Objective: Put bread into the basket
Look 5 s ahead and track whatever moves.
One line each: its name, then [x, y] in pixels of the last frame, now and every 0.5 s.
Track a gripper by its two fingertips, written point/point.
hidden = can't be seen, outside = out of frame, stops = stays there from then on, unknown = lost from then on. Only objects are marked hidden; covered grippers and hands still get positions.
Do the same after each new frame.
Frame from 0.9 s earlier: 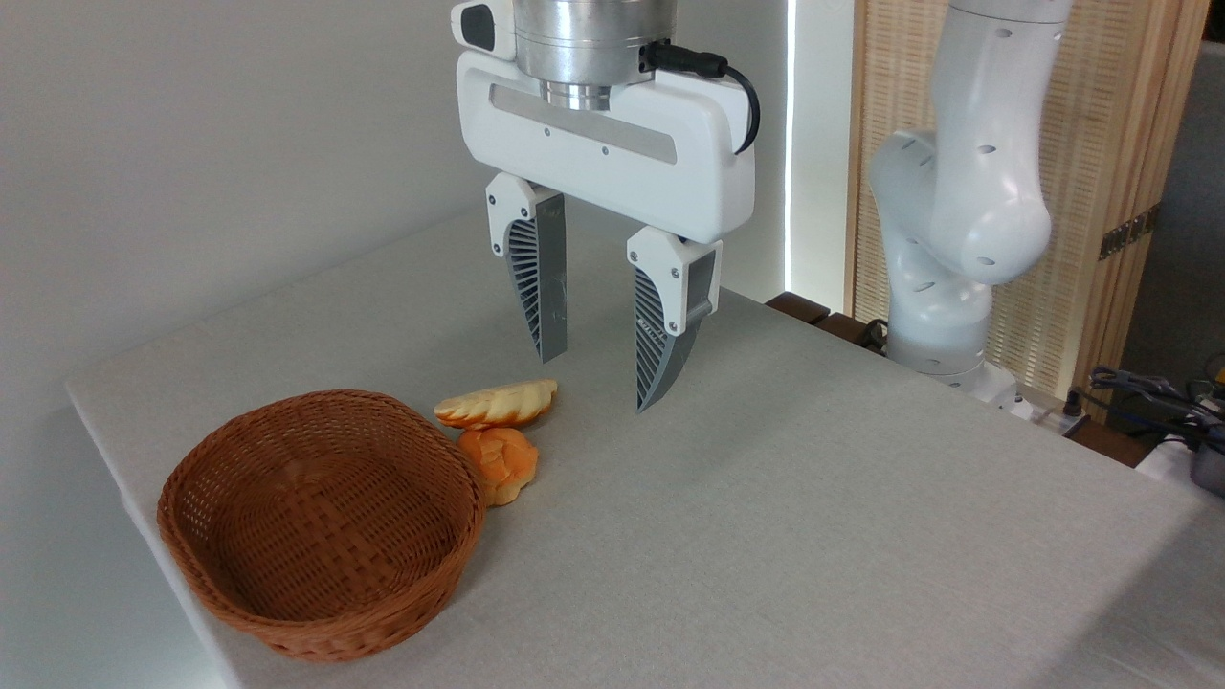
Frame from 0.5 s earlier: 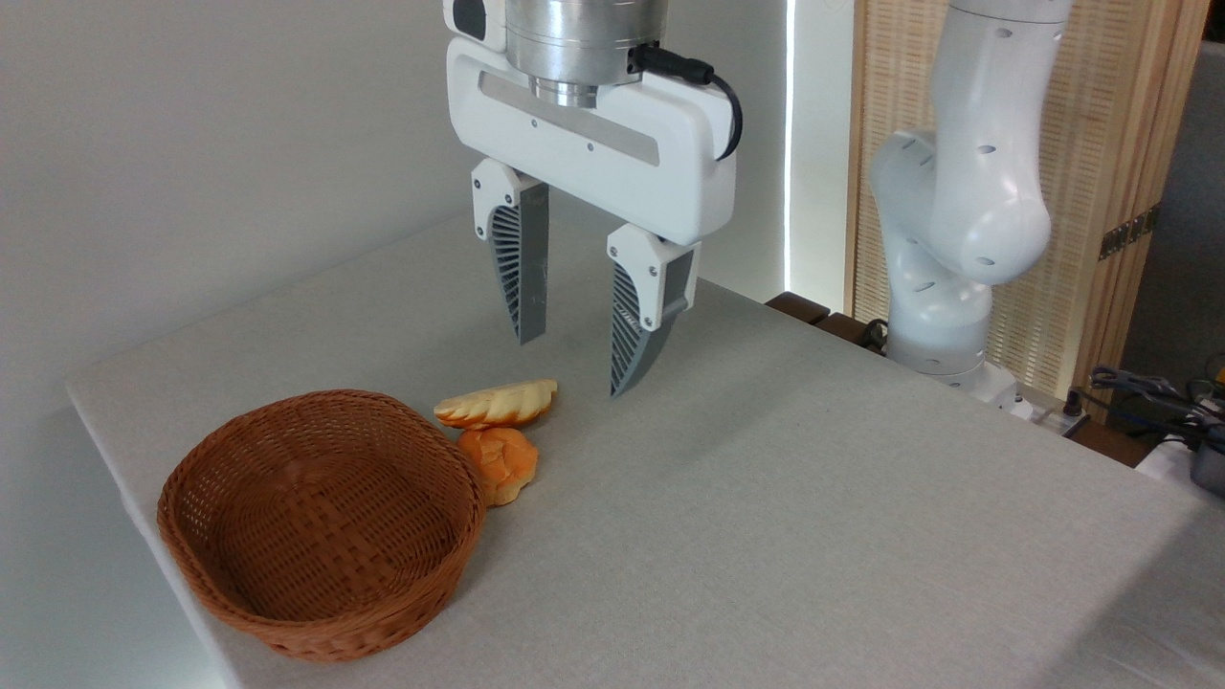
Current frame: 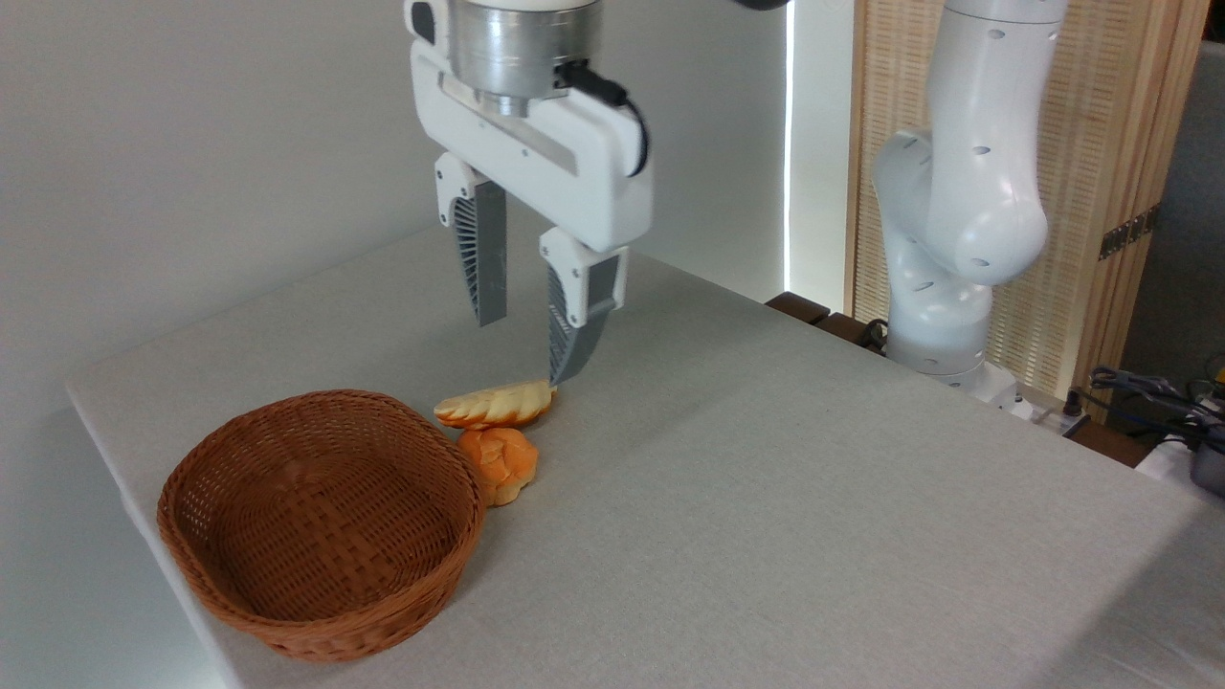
long ridged bread roll: [498, 404] [498, 404] [498, 402] [498, 401] [484, 387] [461, 366] [438, 344] [337, 366] [327, 471] [344, 482] [361, 493]
white gripper with gray fingers: [492, 322]/[561, 383] [440, 320]/[492, 367] [447, 352]/[497, 391] [455, 383]/[501, 414] [448, 382]/[490, 408] [432, 360]/[467, 382] [415, 337]/[444, 356] [314, 354]/[346, 379] [293, 371]/[352, 417] [355, 368]/[412, 414] [417, 365]/[472, 411]

